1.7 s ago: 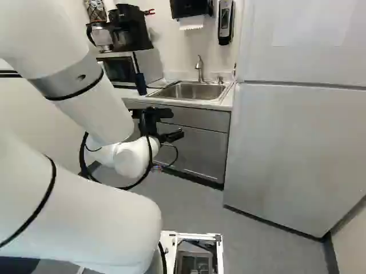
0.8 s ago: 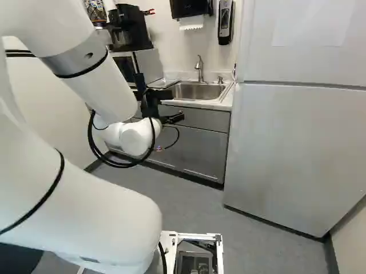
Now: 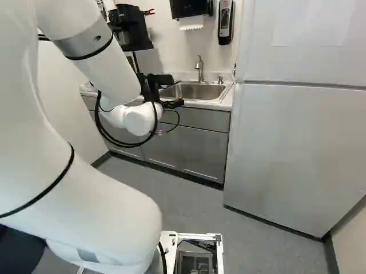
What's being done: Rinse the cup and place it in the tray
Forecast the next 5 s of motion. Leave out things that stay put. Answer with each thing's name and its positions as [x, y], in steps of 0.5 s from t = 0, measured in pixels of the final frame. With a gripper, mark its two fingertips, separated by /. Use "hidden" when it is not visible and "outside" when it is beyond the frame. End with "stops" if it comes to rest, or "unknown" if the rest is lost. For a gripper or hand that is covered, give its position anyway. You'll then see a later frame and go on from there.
black robot gripper: [153, 99]/[183, 102] [152, 93]/[183, 96] [152, 88]/[183, 90] [152, 83]/[183, 85] [152, 80]/[183, 82] [153, 76]/[183, 78] [155, 73]/[186, 74] [157, 68]/[188, 69] [160, 62]/[191, 62] [161, 56]/[192, 57] [162, 54]/[193, 55]

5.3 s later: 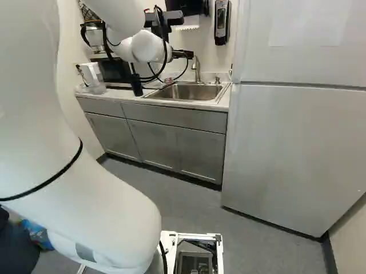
dark blue cup: [136, 85] [135, 86] [140, 87] [146, 88] [152, 89] [151, 90] [147, 92] [143, 95] [141, 96] stops
metal faucet handle: [197, 60] [197, 60] [204, 60] [215, 61] [226, 62] [229, 63] [229, 64] stops

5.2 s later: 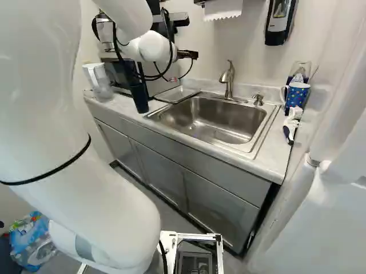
black robot gripper: [167, 55]/[198, 55] [172, 57]/[203, 57] [177, 58]/[208, 60] [183, 61]/[213, 62] [189, 62]/[219, 64] [195, 62]/[224, 64] [200, 62]/[229, 63] [202, 60]/[231, 61] [203, 57]/[232, 59] [205, 56]/[233, 57] [208, 56]/[235, 57]

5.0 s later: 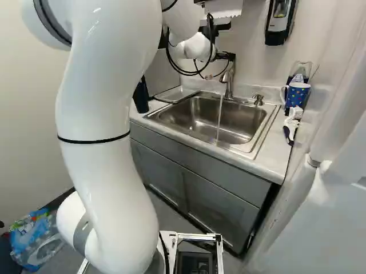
black robot gripper: [208, 56]/[235, 57] [202, 56]/[231, 57] [193, 57]/[223, 58] [185, 62]/[215, 64] [179, 70]/[211, 73] [177, 80]/[209, 84] [177, 91]/[211, 97] [180, 99]/[215, 106] [184, 100]/[220, 108] [182, 101]/[217, 108] [172, 101]/[207, 108]

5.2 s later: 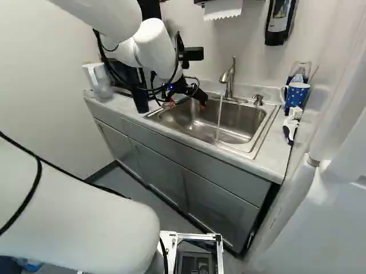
black robot gripper: [169, 101]/[203, 108] [159, 100]/[193, 106] [149, 99]/[182, 105] [141, 99]/[173, 104] [133, 99]/[165, 102] [125, 99]/[156, 100] [124, 99]/[154, 100] [124, 99]/[154, 100] [124, 98]/[154, 98] [125, 93]/[154, 95] [126, 92]/[154, 94]

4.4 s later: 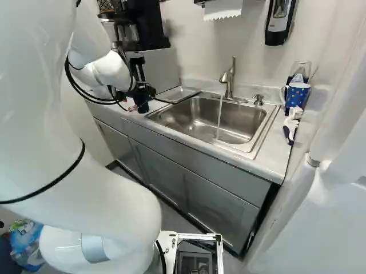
dark blue cup: [140, 98] [140, 98] [140, 98] [140, 98] [140, 98] [140, 97] [143, 94] [149, 87] [156, 81] [165, 80] [173, 79]
black robot gripper: [125, 94]/[154, 95] [126, 93]/[154, 94] [126, 92]/[154, 93] [127, 91]/[153, 92] [130, 94]/[150, 95] [132, 96]/[148, 97] [135, 93]/[151, 94] [141, 87]/[157, 87] [147, 81]/[164, 81] [156, 80]/[173, 81] [165, 79]/[181, 80]

